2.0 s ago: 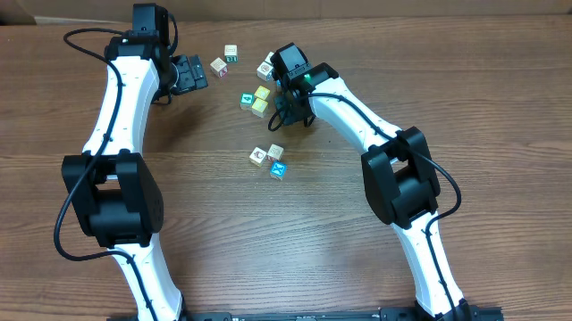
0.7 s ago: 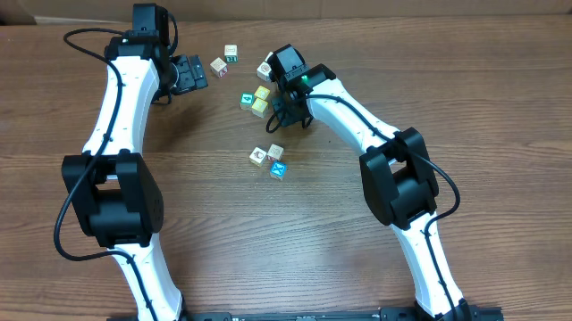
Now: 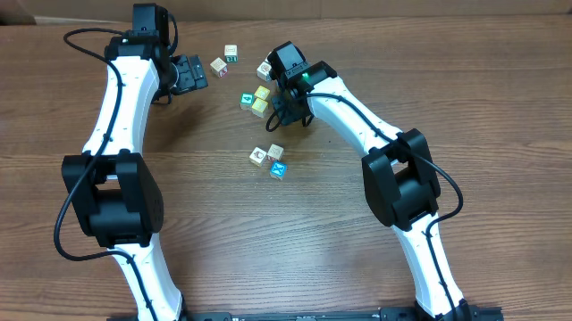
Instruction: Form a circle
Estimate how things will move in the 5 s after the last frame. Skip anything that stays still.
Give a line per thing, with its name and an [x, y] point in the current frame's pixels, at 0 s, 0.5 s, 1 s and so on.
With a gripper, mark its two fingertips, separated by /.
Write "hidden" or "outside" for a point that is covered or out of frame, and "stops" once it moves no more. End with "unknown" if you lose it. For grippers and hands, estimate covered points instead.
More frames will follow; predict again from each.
robot's right gripper: [285, 113]/[299, 106] [286, 113]/[299, 107] [287, 110]/[295, 106] [286, 112]/[298, 106] [288, 114]/[297, 110] [286, 113]/[294, 110] [253, 148]/[260, 142] [251, 180]/[258, 175] [251, 189]/[257, 183] [252, 189]/[260, 182] [251, 188]/[262, 176]

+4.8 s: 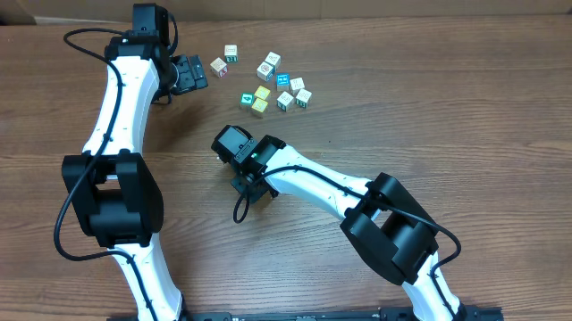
robot's right gripper: [251, 188]/[262, 177] [248, 185]/[260, 174] [242, 177]/[248, 172] [241, 189]/[241, 189] [248, 197]/[248, 197] [251, 192]/[251, 192] [256, 196]/[256, 196] [258, 191]/[258, 191] [258, 189]/[258, 189] [259, 191]/[259, 191] [264, 173]/[264, 173]

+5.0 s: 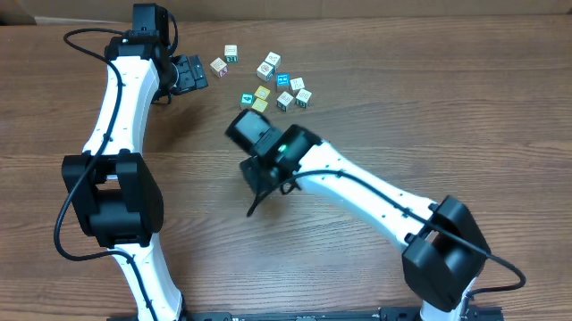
robot's right gripper: [264, 173]/[264, 173] [300, 157]/[300, 157] [306, 159]/[306, 159] [307, 169]/[307, 169] [299, 189]/[299, 189] [287, 194]/[287, 194] [276, 192]/[276, 192] [277, 194]/[277, 194] [276, 194]/[276, 194] [274, 191]/[274, 191] [274, 188]/[274, 188]

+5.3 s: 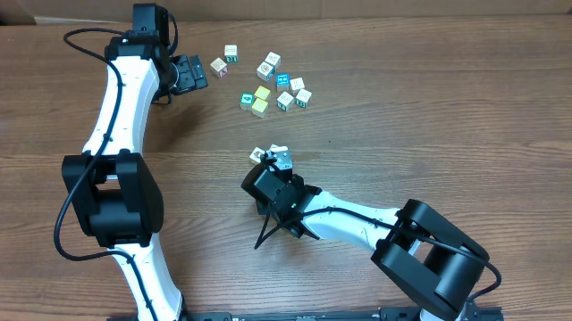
robot's right gripper: [274, 186]/[274, 186] [272, 183]/[272, 183] [272, 181]/[272, 181] [277, 183]/[277, 183] [296, 167]/[296, 167] [294, 184]/[294, 184] [293, 184]/[293, 184] [290, 182]/[290, 182] stops

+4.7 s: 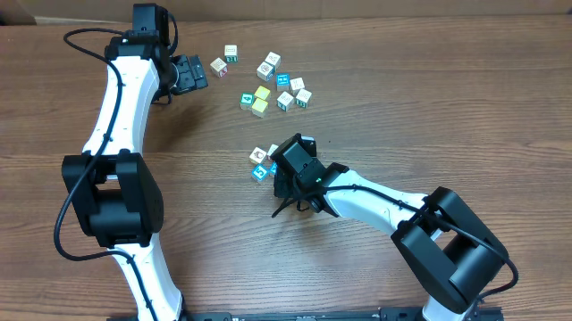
robot's right gripper: [287, 181]/[287, 181] [288, 182]/[288, 182] [324, 164]/[324, 164] [357, 129]/[390, 146] [365, 127]/[399, 147] stops

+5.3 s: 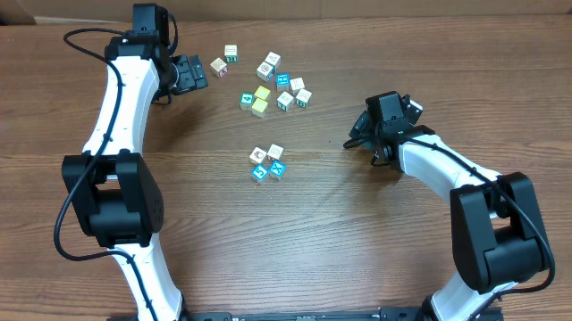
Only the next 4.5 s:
robot's left gripper: [160, 95]/[200, 81] [160, 95]/[200, 81] [159, 92]/[198, 78] [136, 66]/[182, 49] [123, 66]/[172, 47] [135, 129]/[182, 112] [140, 175]/[187, 159] [141, 176]/[188, 160] [144, 185]/[190, 169] [152, 228]/[196, 214]

